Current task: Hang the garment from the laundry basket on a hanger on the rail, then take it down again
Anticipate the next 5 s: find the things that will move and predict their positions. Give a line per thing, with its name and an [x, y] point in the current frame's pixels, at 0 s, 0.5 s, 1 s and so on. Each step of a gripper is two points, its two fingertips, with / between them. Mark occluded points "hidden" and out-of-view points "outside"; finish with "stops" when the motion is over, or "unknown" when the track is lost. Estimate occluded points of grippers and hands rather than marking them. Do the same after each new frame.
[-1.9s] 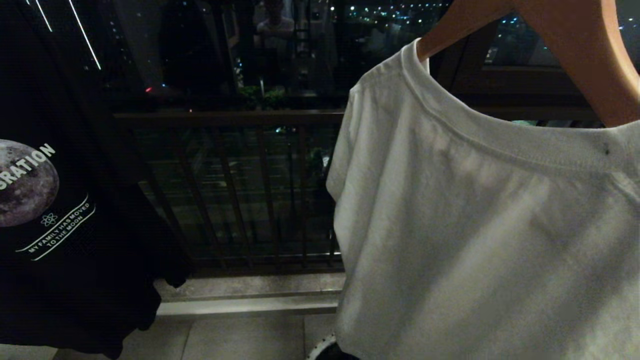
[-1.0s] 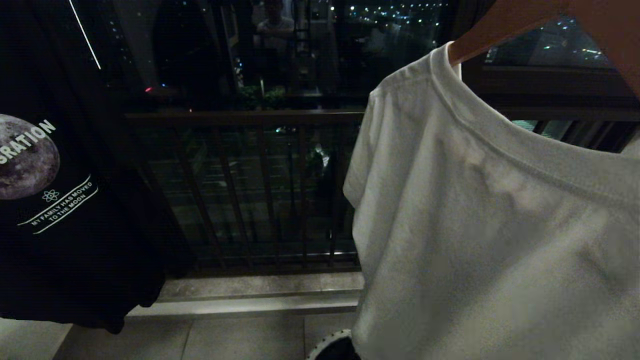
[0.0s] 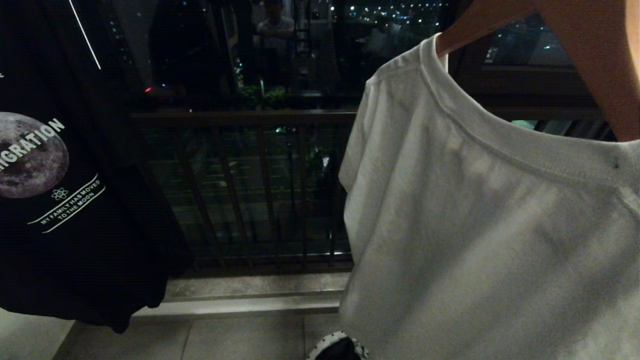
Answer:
wooden hanger: [560, 50] [557, 50] [557, 51] [562, 54] [555, 54] [546, 50] [539, 46] [528, 45] [533, 48] [563, 52] [590, 54]

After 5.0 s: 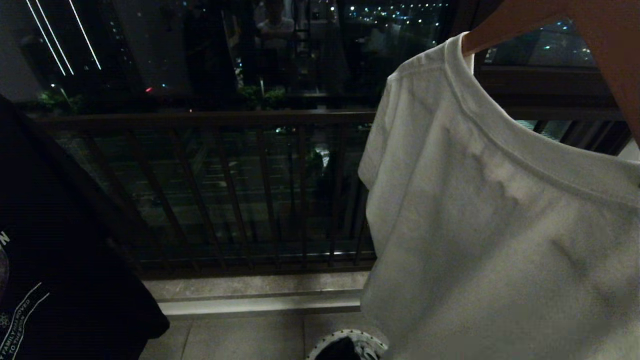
white T-shirt: [505, 240] [504, 244] [492, 242] [481, 241] [494, 248] [498, 245] [496, 243] [493, 244] stops
wooden hanger: [590, 54] [581, 55] [557, 53] [537, 53] [570, 58] [583, 58] [570, 55] [559, 55] stops

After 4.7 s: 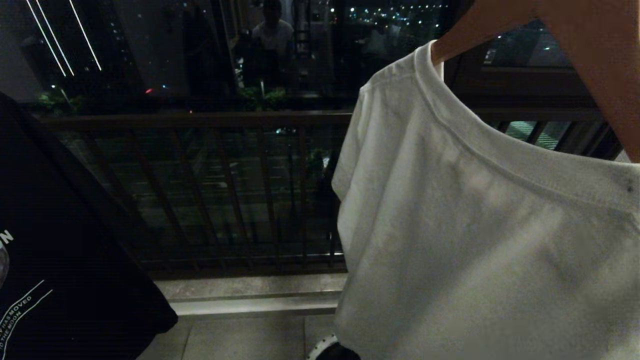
white T-shirt: [488, 247] [492, 246] [496, 245] [495, 244] [492, 245] [490, 246] [497, 246] [502, 246] [499, 243] [492, 241] [491, 246]
wooden hanger: [558, 58] [561, 57] [565, 56] [560, 55] [553, 56] [552, 56] [567, 57] [579, 58] [562, 54] [547, 52] [557, 56]

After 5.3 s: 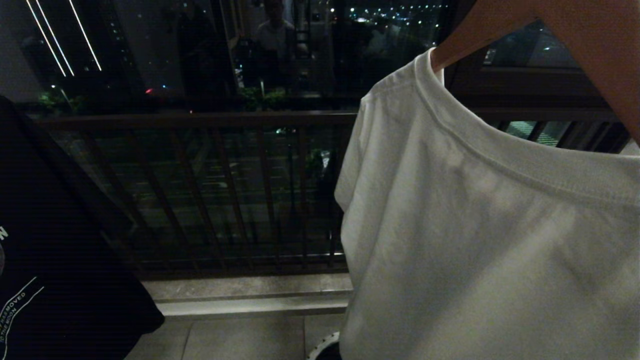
white T-shirt: [490, 248] [496, 245] [497, 245] [495, 245] [491, 246] [488, 247] [489, 247] [492, 246] [495, 245] [488, 223] [486, 211]
wooden hanger: [562, 58] [570, 56] [574, 56] [569, 56] [559, 56] [558, 56] [567, 57] [571, 56] [575, 56] [590, 23] [602, 4]
black gripper with taped fingertips: outside outside outside outside outside outside [534, 58]/[627, 28] [498, 76]/[605, 41] [499, 75]/[605, 40] [526, 68]/[625, 39] [545, 61]/[637, 37]

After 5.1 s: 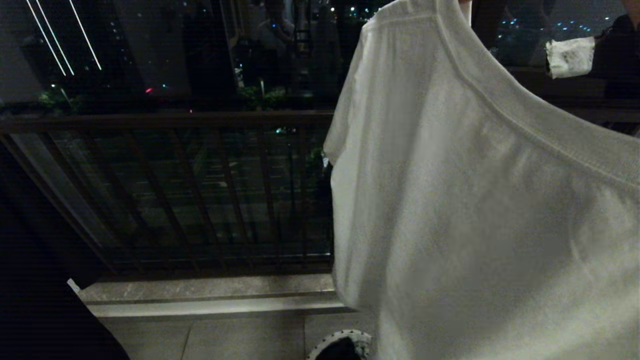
white T-shirt: [487, 210] [492, 201] [499, 196] [512, 219] [525, 240] [526, 239] [531, 233] [537, 221] [540, 208] [541, 198] [543, 194]
wooden hanger: [605, 2] hidden hidden [625, 65] [628, 99] [631, 104] [634, 98] hidden hidden hidden hidden
black gripper with taped fingertips: [549, 59]/[639, 36] [584, 40]/[639, 26] outside outside outside outside outside outside outside outside outside

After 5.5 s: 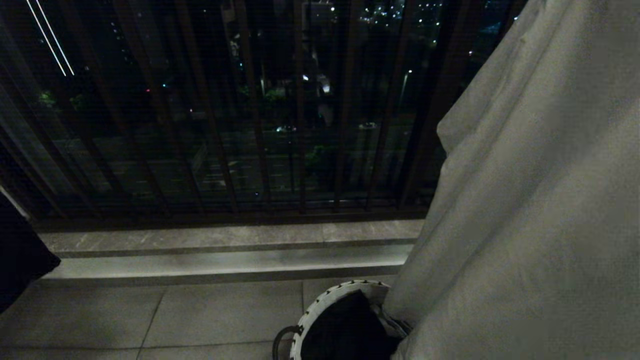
white T-shirt: [545, 190] [543, 190] [537, 196] [516, 242] [460, 280] [441, 285] [433, 297] [426, 309] [412, 317] [394, 321] [378, 325]
wooden hanger: hidden hidden hidden [625, 118] [523, 215] [483, 220] [448, 239] [414, 259] [385, 280] [360, 301] [338, 320]
black gripper with taped fingertips: outside outside outside [614, 230]/[639, 255] [470, 255]/[484, 283] [448, 246]/[449, 261] [421, 263]/[424, 275] [394, 281]/[399, 291] [370, 300]/[375, 310] [348, 320]/[352, 331] [330, 337]/[332, 349]

